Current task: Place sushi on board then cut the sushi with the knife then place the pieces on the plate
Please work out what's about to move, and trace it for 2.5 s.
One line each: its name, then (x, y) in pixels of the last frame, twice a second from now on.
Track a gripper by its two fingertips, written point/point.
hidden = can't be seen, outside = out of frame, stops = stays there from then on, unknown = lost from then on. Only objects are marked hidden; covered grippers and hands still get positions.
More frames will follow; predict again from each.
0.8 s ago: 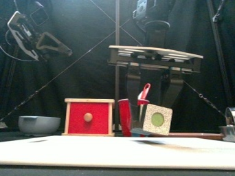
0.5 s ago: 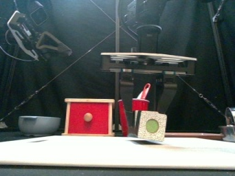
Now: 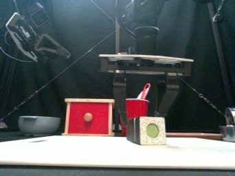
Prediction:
robot's left gripper: (67, 53)/(67, 53) (67, 54)/(67, 54) (67, 54)/(67, 53) (68, 57)/(68, 56) (67, 60)/(67, 60) (66, 62)/(66, 62)
robot's right gripper: (124, 119)/(158, 122) (127, 72)/(150, 77) (140, 62)/(152, 70) (144, 77)/(153, 85) (139, 79)/(147, 88) (137, 82)/(146, 90)

